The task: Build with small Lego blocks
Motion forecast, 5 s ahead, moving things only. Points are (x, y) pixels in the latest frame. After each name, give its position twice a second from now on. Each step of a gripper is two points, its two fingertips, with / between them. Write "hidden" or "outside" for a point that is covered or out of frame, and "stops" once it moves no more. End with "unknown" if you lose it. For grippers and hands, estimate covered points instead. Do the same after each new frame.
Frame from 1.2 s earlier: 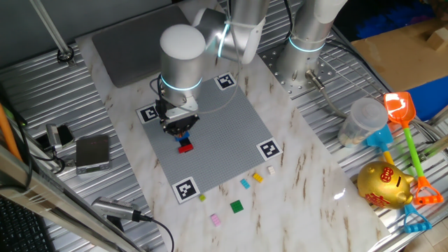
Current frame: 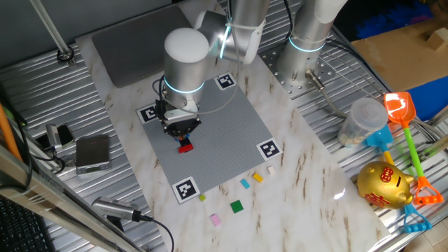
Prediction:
gripper: (181, 138)/(180, 138) (182, 137)/(180, 138) (182, 138)/(180, 138) (183, 137)/(178, 139) (186, 136)/(174, 139) (186, 127)/(174, 129) (171, 113)/(170, 113) (165, 104)/(165, 104) (165, 101)/(165, 101) (165, 101)/(165, 101) (160, 101)/(160, 101)

